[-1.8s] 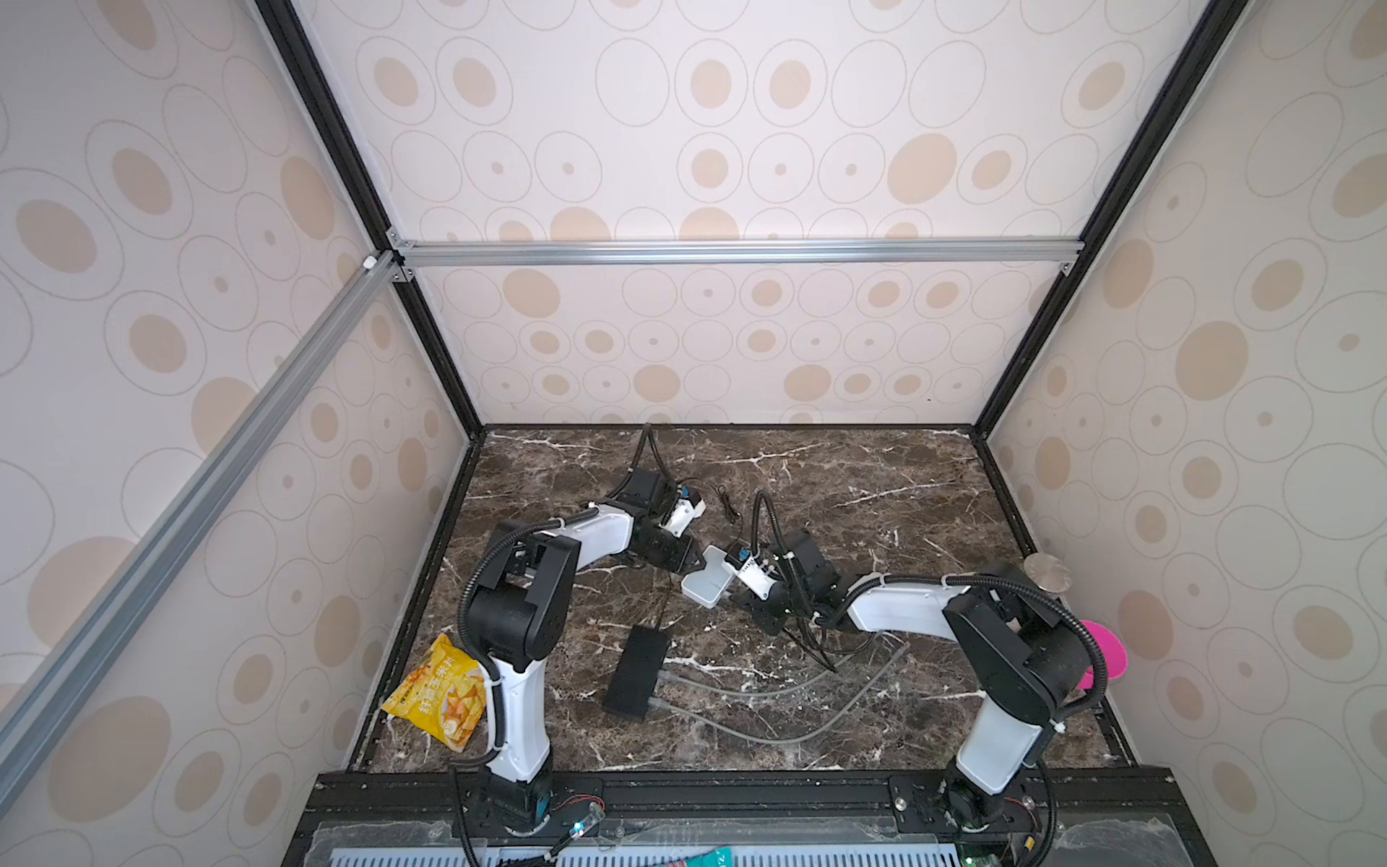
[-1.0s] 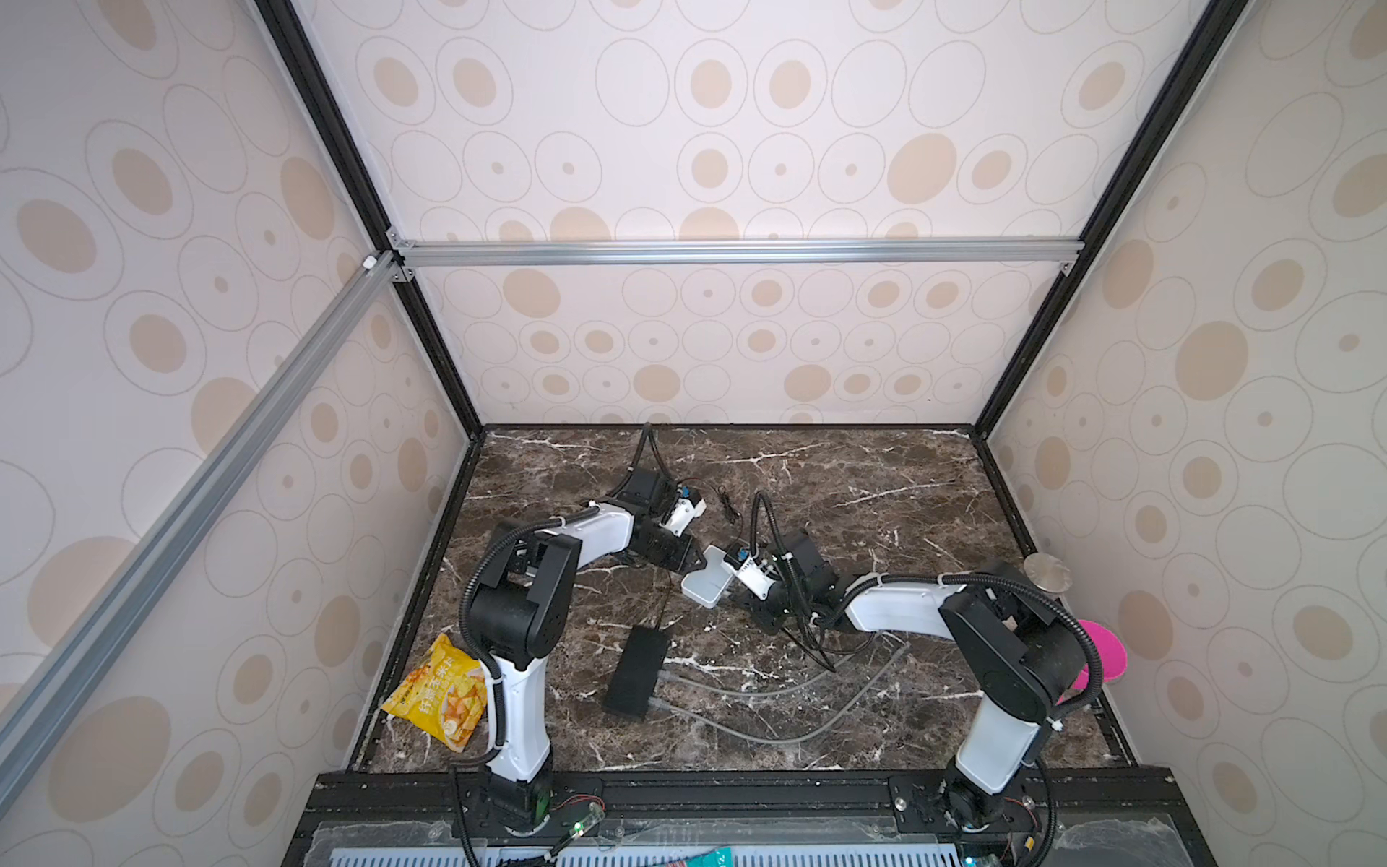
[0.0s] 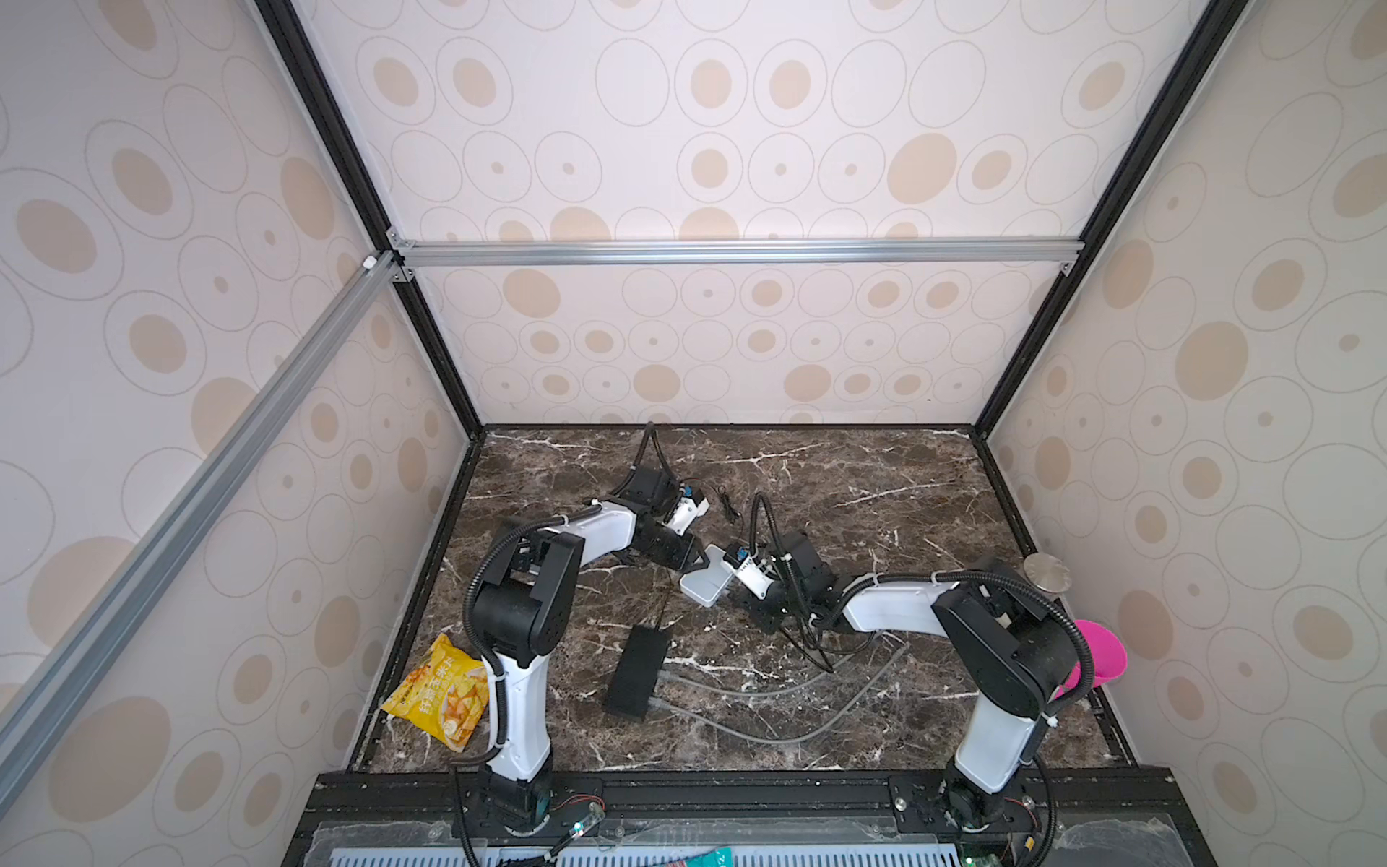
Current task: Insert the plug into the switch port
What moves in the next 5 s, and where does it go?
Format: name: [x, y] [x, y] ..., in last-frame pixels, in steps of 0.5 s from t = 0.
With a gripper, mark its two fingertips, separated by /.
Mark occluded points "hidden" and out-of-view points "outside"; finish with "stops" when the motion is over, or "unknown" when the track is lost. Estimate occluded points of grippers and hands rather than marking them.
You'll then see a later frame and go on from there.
robot's left gripper: [697, 562]/[708, 564] [698, 562]/[708, 564] [698, 562]/[709, 565] [700, 564]/[708, 566] [702, 560]/[707, 562] [702, 557]/[708, 559] [703, 557]/[708, 560] [703, 550]/[709, 553] [704, 548]/[709, 551] [701, 542]/[706, 544] [723, 575]/[730, 578]
robot's right gripper: [737, 601]/[738, 600] [737, 600]/[738, 599] [733, 602]/[734, 600] [733, 600]/[734, 598] [731, 597]/[732, 595] [730, 592]/[731, 591] [730, 590]/[731, 588] [723, 582]/[724, 581] [724, 579]/[725, 577] [718, 572]/[719, 571] [741, 542]/[748, 535]

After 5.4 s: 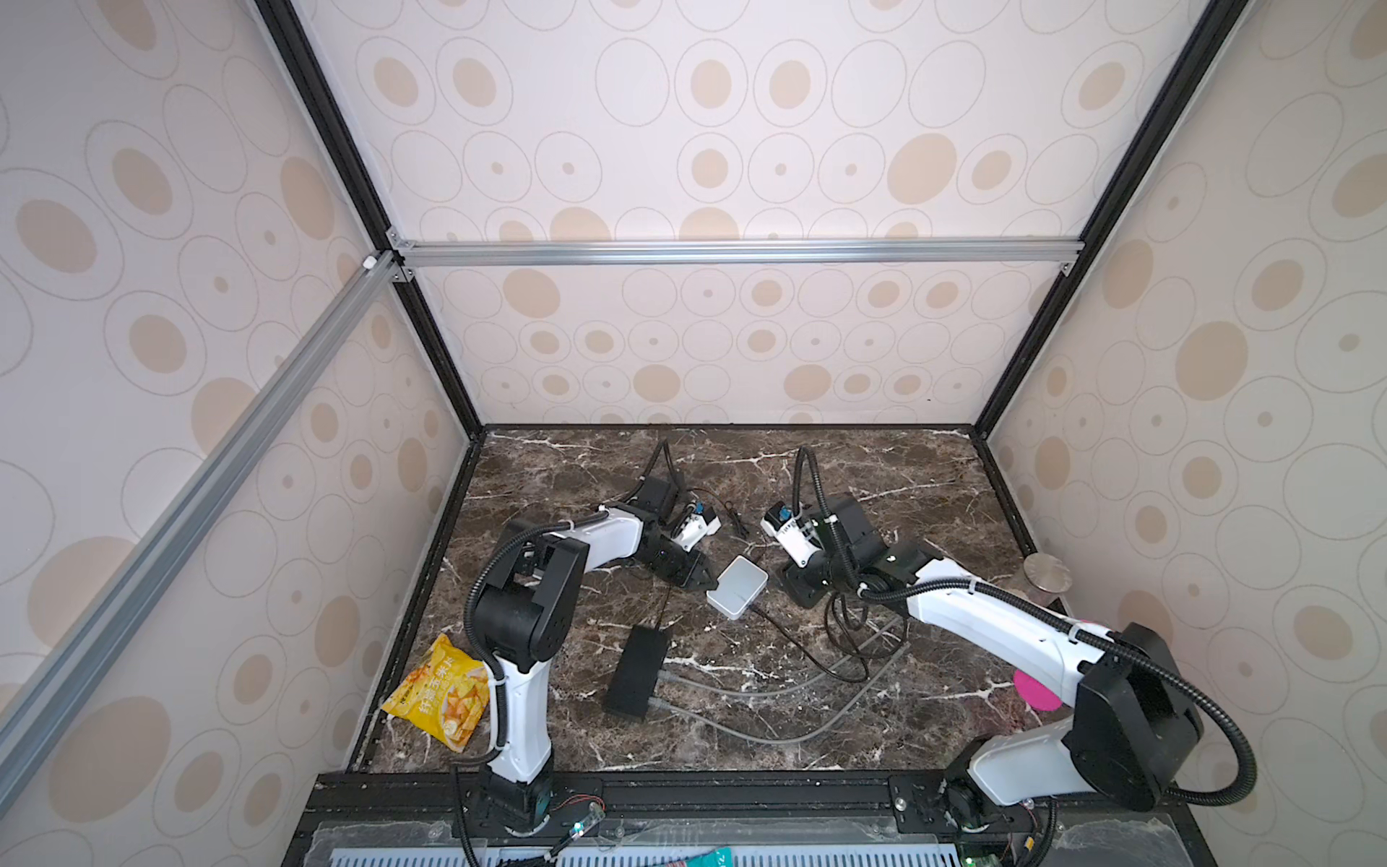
robot's left gripper: [706, 583]/[717, 586] [716, 590]/[727, 594] [725, 588]/[730, 590] [726, 589]/[731, 591] [730, 591]/[735, 593] [731, 592]/[736, 594] [731, 592]/[736, 594] [731, 590]/[735, 592] [729, 587]/[733, 589] [723, 580]/[727, 582] [669, 560]/[694, 568]
robot's right gripper: [772, 582]/[789, 565] [775, 631]/[793, 612] [768, 613]/[774, 607] [766, 611]/[768, 609] [758, 600]/[769, 587] [776, 632]/[788, 619] [777, 621]/[778, 621] [778, 612]/[778, 612] [773, 612]/[773, 612] [750, 581]/[750, 581] [757, 564]/[769, 553]

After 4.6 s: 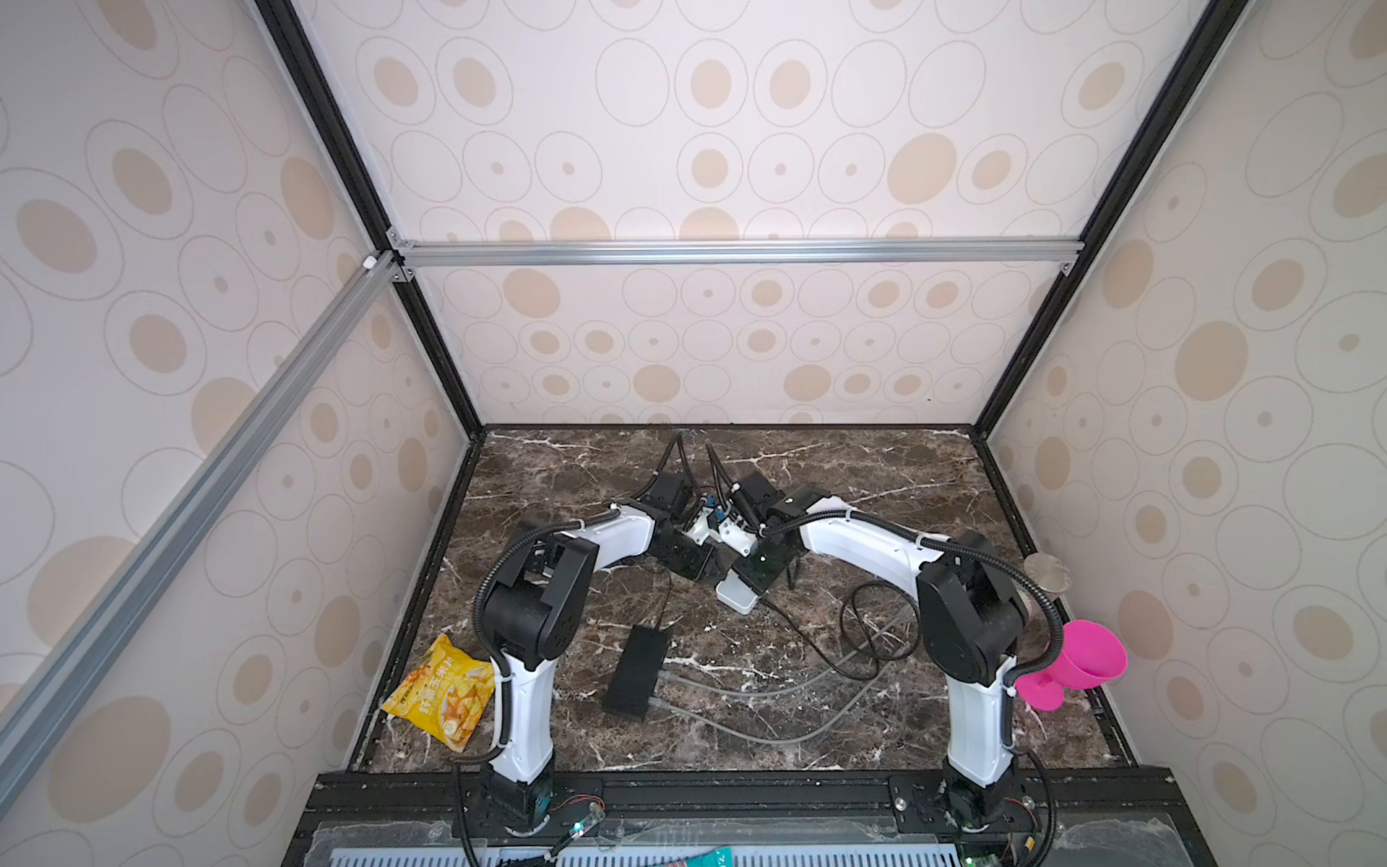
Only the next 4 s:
robot's left gripper: [719, 578]/[725, 580] [657, 543]/[685, 552] [617, 514]/[654, 519] [625, 544]/[656, 543] [606, 560]/[639, 556] [529, 555]/[581, 544] [503, 571]/[558, 552] [508, 575]/[567, 564] [518, 567]/[575, 560]
robot's right gripper: [746, 579]/[746, 579] [782, 550]/[798, 538] [889, 570]/[939, 583] [819, 579]/[851, 593] [801, 518]/[837, 532] [881, 559]/[940, 559] [875, 558]/[931, 555] [894, 522]/[948, 526] [890, 538]/[943, 542]

